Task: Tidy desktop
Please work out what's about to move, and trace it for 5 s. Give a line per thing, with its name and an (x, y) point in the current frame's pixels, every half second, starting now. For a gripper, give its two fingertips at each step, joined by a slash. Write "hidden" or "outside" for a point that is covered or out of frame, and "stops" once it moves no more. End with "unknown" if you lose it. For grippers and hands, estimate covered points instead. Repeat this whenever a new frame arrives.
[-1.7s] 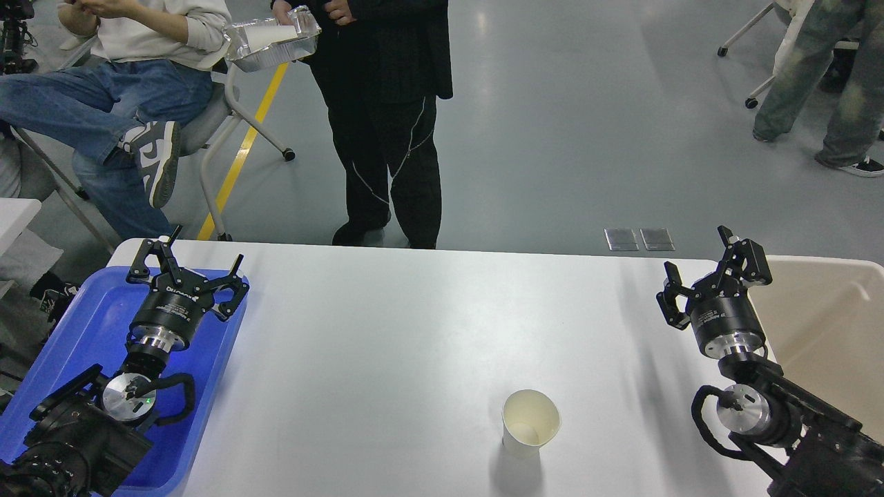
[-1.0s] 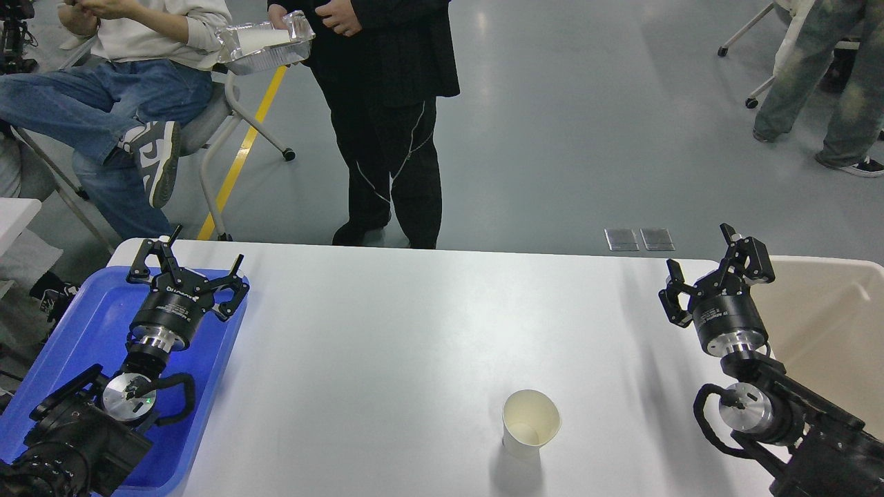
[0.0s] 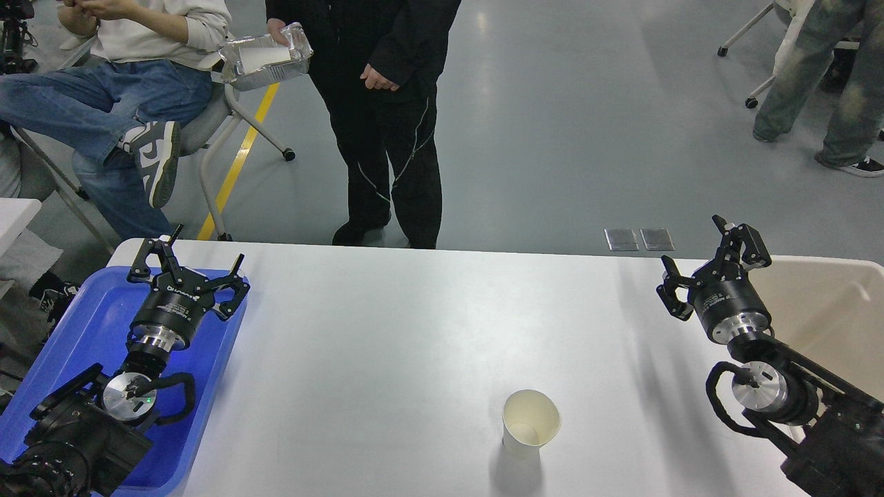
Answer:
white paper cup: (529, 424) (529, 424) (529, 424) (529, 424) (529, 424) (529, 424) (529, 424) (530, 423) (532, 416) (537, 387) (545, 333)
robot's right gripper: (716, 208)/(669, 245) (715, 201)/(670, 239) (682, 181)/(647, 227) (597, 205)/(597, 243) (528, 297)/(558, 294) (498, 371)/(526, 338) (505, 411)/(528, 367) (512, 394)/(513, 393) (512, 391)/(512, 391) (513, 361)/(513, 361) (524, 295)/(524, 295)

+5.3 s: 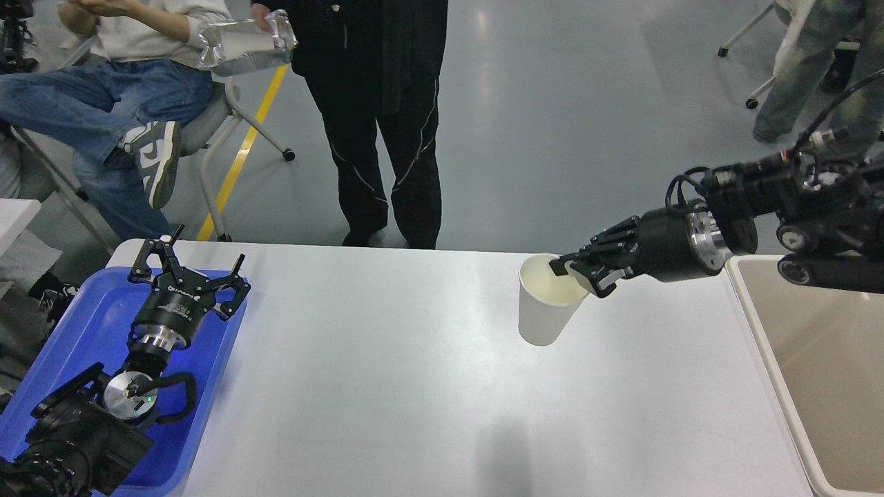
white paper cup: (550, 298) (571, 255) (627, 214) (700, 188) (778, 184) (861, 197) (881, 232) hidden (882, 328) (881, 347) (877, 350)
robot's right gripper: (534, 245)/(534, 245) (556, 214)/(556, 214) (623, 176)/(623, 176) (720, 146)/(720, 146) (827, 144)/(827, 144) outside outside outside outside outside outside

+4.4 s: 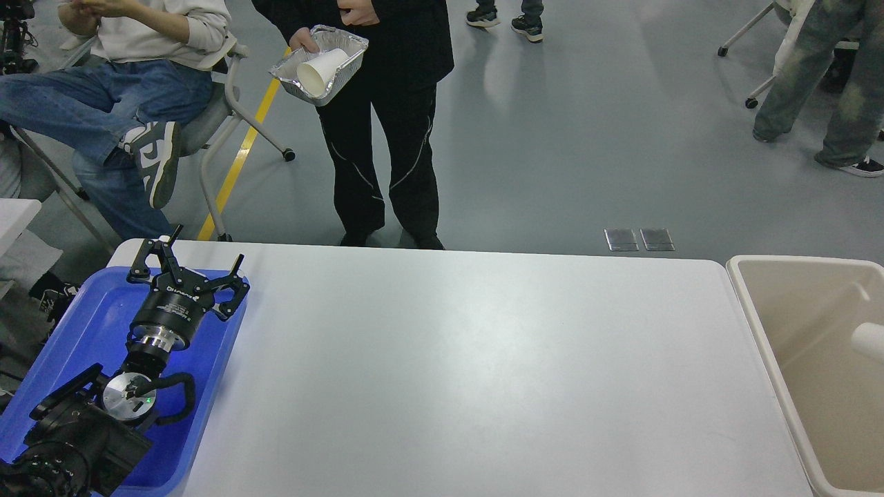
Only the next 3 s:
robot's right gripper: outside outside outside outside outside outside outside/(843, 273)

